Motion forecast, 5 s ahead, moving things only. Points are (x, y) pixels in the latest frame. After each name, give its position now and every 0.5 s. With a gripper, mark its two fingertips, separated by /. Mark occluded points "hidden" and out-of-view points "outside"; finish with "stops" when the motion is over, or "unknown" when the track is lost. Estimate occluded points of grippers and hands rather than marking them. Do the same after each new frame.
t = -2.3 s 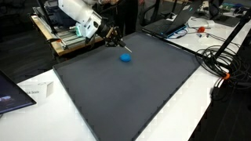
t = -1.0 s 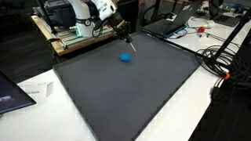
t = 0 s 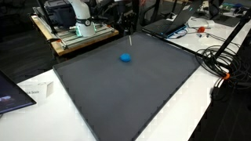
thin wooden stick with black holder: (130, 37) (132, 25) (132, 25) (133, 31) (131, 37) (131, 39) (132, 44) (130, 47) stops
gripper: (129, 35)/(130, 34) (131, 19)/(132, 19) (131, 21)/(133, 20) (133, 28)/(134, 27) (132, 35)/(133, 34) (131, 36)/(133, 35) (132, 41)/(134, 41) (130, 45)/(131, 44) stops

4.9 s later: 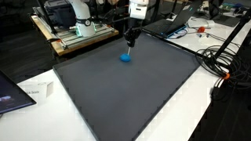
thin wooden stick with black holder: (129, 49) (129, 50) (129, 51) (130, 52) (130, 50) (132, 46) (132, 44) (134, 42) (135, 39) (138, 44) (140, 52)
gripper: (130, 46)/(131, 46) (130, 48)/(131, 47) (130, 49)/(131, 48) (130, 50)/(131, 49) (131, 47)/(132, 47) (132, 43)/(133, 42) (133, 41)/(134, 41) (135, 39)/(136, 38) (135, 35)/(136, 35) (139, 41)/(140, 41) (141, 50)/(142, 49)

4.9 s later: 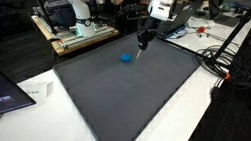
thin wooden stick with black holder: (140, 51) (140, 55) (140, 57) (141, 57) (141, 56) (141, 56) (139, 57) (139, 57) (138, 56) stops
gripper: (141, 49)/(142, 48) (142, 54)/(143, 53) (141, 56)/(142, 56) (142, 54)/(144, 54) (143, 54)/(144, 54) (143, 55)/(144, 55) (141, 55)/(142, 55) (140, 55)/(141, 55) (140, 53)/(141, 54) (138, 54)/(140, 54) (136, 55)/(138, 54)

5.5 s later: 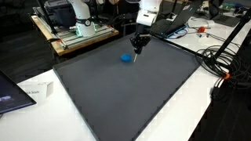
thin wooden stick with black holder: (136, 56) (133, 53) (131, 51) (133, 47) (133, 44) (131, 44) (130, 46) (131, 51) (131, 54) (131, 56) (134, 50)
gripper: (136, 53)/(138, 53) (133, 50)/(134, 50) (131, 48)/(132, 47) (131, 45)/(133, 44) (132, 42)/(133, 41) (128, 42)/(130, 41) (128, 45)/(130, 44) (128, 50)/(129, 49) (127, 55)/(128, 53) (129, 56)/(130, 55) (132, 50)/(133, 49)

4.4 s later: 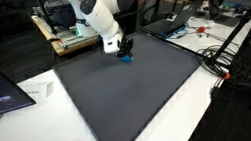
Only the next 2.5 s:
thin wooden stick with black holder: (131, 57) (133, 52) (135, 44) (133, 36) (131, 29) (130, 25)
gripper: (129, 56)/(130, 55) (131, 52)/(132, 51) (134, 41)/(135, 40) (132, 33)/(133, 32) (131, 24)/(132, 24) (130, 21)/(131, 21)

